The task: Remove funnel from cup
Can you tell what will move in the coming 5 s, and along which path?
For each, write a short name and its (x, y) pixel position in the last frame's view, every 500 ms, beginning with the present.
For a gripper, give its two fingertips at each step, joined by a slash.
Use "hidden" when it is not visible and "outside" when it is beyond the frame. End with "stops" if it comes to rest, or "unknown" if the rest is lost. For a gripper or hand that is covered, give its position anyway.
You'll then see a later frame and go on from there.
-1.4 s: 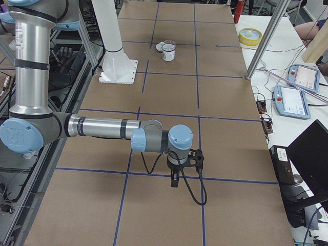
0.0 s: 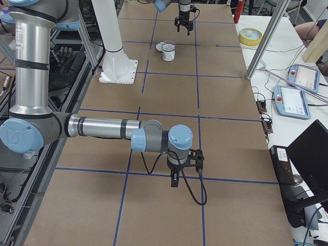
clear glass funnel: (169, 46) (169, 46) (169, 46) (169, 46) (168, 46) (167, 46) (175, 35) (192, 33) (208, 32) (210, 39) (210, 46)
robot's left gripper: (176, 35)/(185, 39) (169, 44)/(178, 48) (170, 46)/(178, 50) (169, 48)/(176, 51) (169, 50)/(174, 52) (172, 50)/(172, 50) (181, 38)/(182, 38) (199, 25)/(200, 25) (213, 30)/(214, 29) (215, 38)/(216, 38) (213, 44)/(214, 44)

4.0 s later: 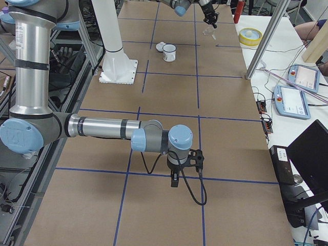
clear glass funnel: (209, 32) (210, 39) (210, 46) (210, 49) stops
robot's left gripper: (214, 30)/(214, 30) (215, 39)/(216, 39) (213, 44)/(214, 44) (211, 47)/(214, 45) (202, 45)/(209, 42) (186, 35)/(192, 37) (169, 34)/(175, 38) (160, 40)/(166, 45) (157, 43)/(162, 48) (159, 44)/(162, 48) (161, 44)/(165, 47)

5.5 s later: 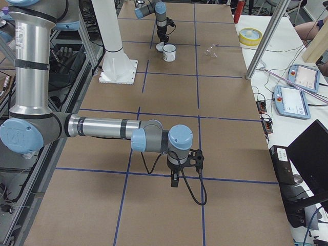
white lid with knob: (161, 47) (163, 46) (166, 40) (169, 37) (170, 41) (171, 45) stops
robot's left gripper: (161, 44)/(164, 47) (162, 44)/(164, 45) (165, 34)/(168, 35) (168, 38)/(171, 39) (169, 41)/(172, 42) (169, 42)/(172, 44) (169, 43)/(172, 45) (168, 43)/(171, 45) (167, 42)/(172, 45) (166, 40)/(173, 45) (174, 33)/(179, 38)

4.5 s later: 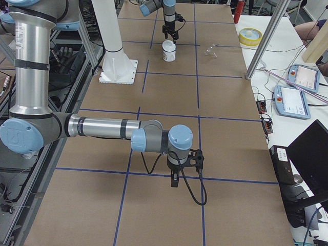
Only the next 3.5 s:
robot's left gripper: (166, 41)/(173, 45) (173, 34)/(178, 39) (186, 16)/(189, 21) outside/(192, 3) outside outside stops

